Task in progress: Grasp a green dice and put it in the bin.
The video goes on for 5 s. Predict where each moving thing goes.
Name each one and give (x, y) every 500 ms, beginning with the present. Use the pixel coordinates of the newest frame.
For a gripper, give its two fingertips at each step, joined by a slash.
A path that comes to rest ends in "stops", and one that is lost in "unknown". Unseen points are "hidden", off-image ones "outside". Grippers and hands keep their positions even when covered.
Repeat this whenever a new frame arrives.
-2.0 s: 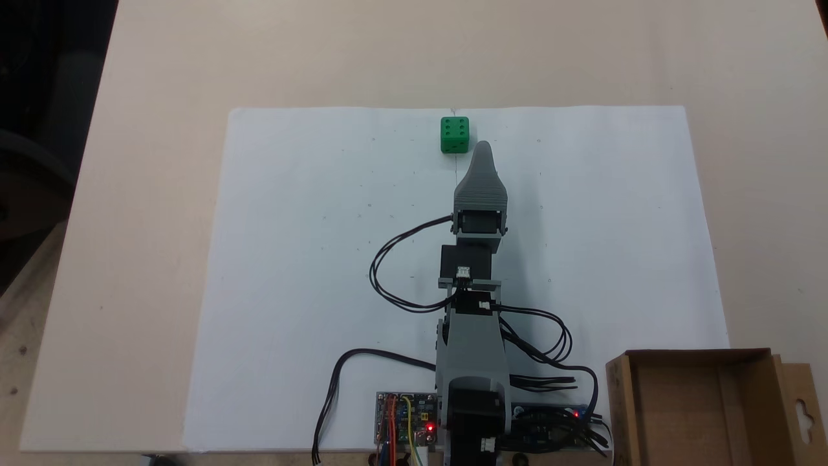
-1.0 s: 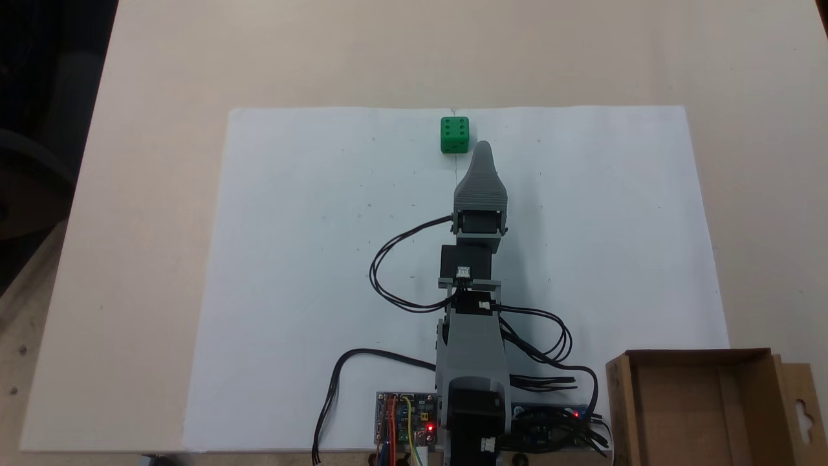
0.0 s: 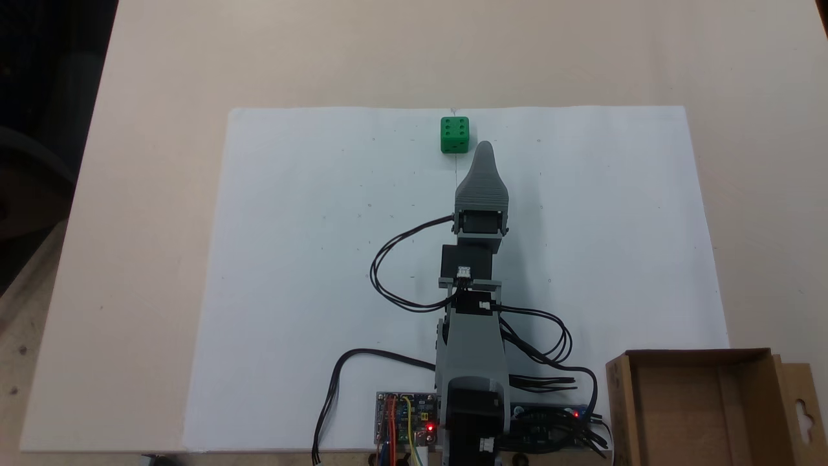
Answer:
gripper: (488, 151)/(480, 169) (490, 124)/(482, 144) (486, 68)/(478, 110) (474, 60)/(469, 103) (462, 108)/(456, 145) (461, 96)/(455, 133) (460, 103)/(454, 138) (460, 114)/(454, 147) (459, 120)/(454, 151) (458, 130)/(454, 153) (456, 137)/(453, 154)

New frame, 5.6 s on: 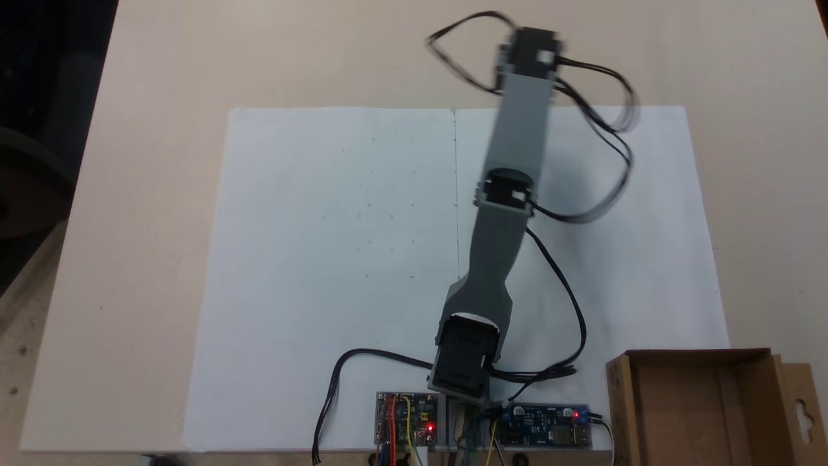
gripper: (515, 108)/(507, 127) (690, 147)/(667, 162) (799, 289)/(766, 296) (772, 379)/(740, 383) (762, 404)/(732, 409) (769, 401)/(715, 409) (817, 269)/(762, 294) (679, 70)/(649, 113) (505, 101)/(496, 147) (478, 148)/(472, 188) (479, 172)/(473, 207)

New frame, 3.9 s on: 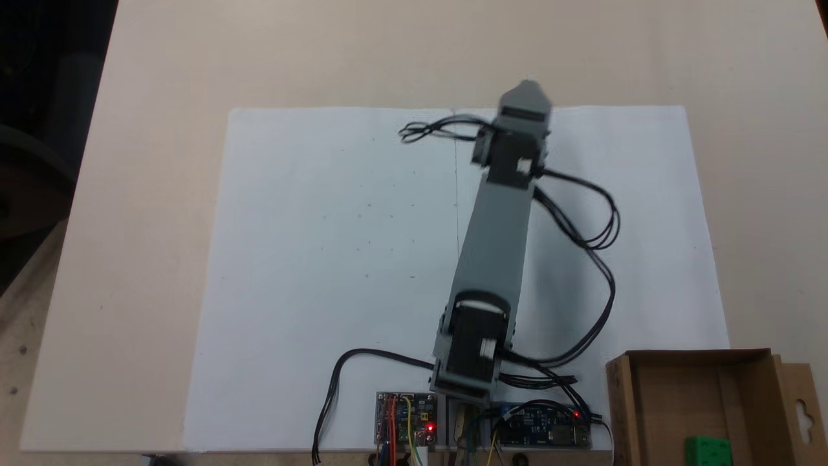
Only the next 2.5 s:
gripper: (528, 82)/(515, 129) (478, 147)/(472, 188) (481, 168)/(475, 204) (476, 160)/(470, 188) (479, 152)/(473, 173) (479, 152)/(473, 173)

